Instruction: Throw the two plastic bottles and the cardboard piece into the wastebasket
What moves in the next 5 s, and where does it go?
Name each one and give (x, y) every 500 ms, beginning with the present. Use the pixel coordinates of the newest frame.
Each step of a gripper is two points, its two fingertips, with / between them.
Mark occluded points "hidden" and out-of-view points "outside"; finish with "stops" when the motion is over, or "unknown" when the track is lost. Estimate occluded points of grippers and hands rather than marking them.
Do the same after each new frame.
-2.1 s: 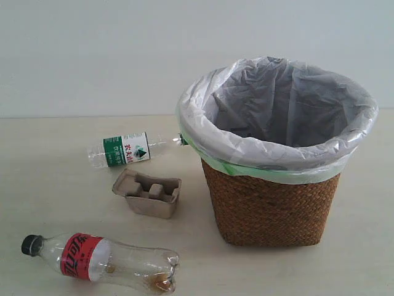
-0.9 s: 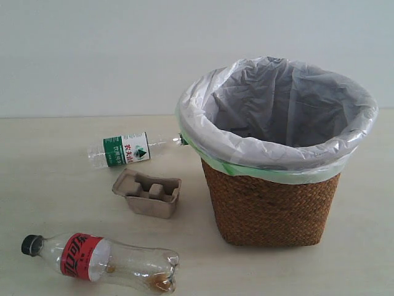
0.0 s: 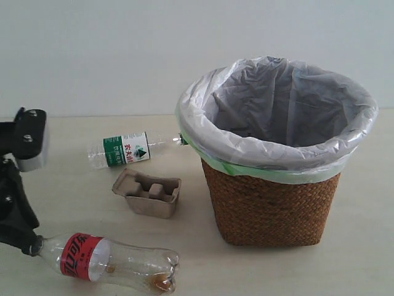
clear cola bottle with red label: (103, 262) (103, 262) (103, 262) (103, 261) (88, 228) (54, 149) (21, 69) (15, 22) (49, 24) (84, 26) (143, 59)
robot's left gripper: (26, 229)/(24, 241) (68, 233)/(57, 271) (81, 213)/(70, 258) (87, 237)/(76, 281) (90, 260)/(90, 294) (34, 171)/(51, 202) outside (41, 40)/(77, 39) outside (19, 77)/(55, 81) outside

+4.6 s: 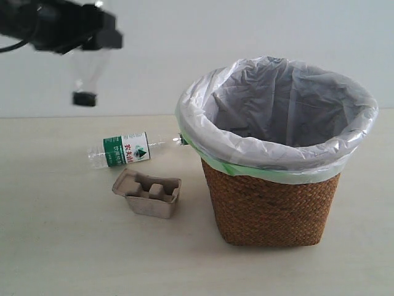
clear cola bottle with red label: (91, 26) (156, 68) (220, 109) (284, 151) stops
brown cardboard tray piece: (148, 194) (148, 194) (148, 194) (148, 194) (148, 194) (148, 194) (141, 194) (97, 172) (35, 144) hidden hidden
robot's left gripper: (79, 45)/(112, 45) outside (37, 30)/(98, 42) (76, 160)/(125, 164) (103, 180)/(149, 184) (105, 188)/(142, 194) (109, 190)/(135, 195) (111, 191)/(122, 193) outside/(13, 136) outside/(9, 121) outside

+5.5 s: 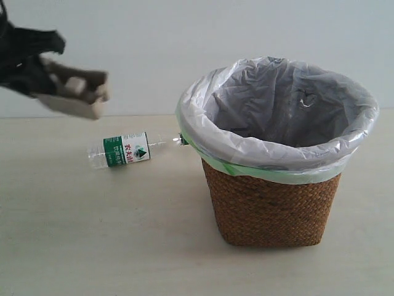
clear water bottle with green label: (135, 149) (135, 149) (135, 149) (135, 149) (135, 149) (135, 149) (135, 149) (127, 120) (79, 62) (29, 42) (38, 53)
robot's left gripper: (32, 93)/(47, 91) outside (28, 93)/(88, 96) (64, 128)/(97, 153) (85, 118)/(105, 151) (105, 121)/(119, 155) (114, 140)/(119, 164) (112, 145)/(122, 164) (73, 63)/(88, 63) (5, 83)/(31, 76) outside

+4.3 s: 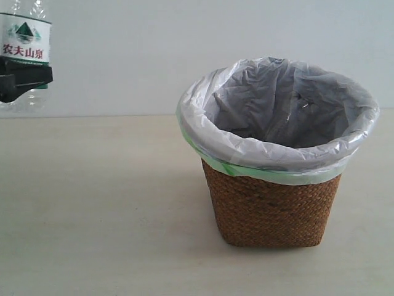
clear cola bottle with red label: (282, 153) (282, 153) (282, 153) (282, 153) (276, 149) stops
clear water bottle with green label: (25, 38) (34, 49) (44, 59) (53, 69) (193, 125) (250, 148) (252, 149) stops
robot's left gripper: (31, 69)/(53, 73) (91, 47)/(110, 34) (60, 63)/(86, 58) (48, 100)/(75, 93) outside (41, 108)/(92, 121) (33, 196)/(38, 197) (13, 102)/(16, 102) outside outside outside

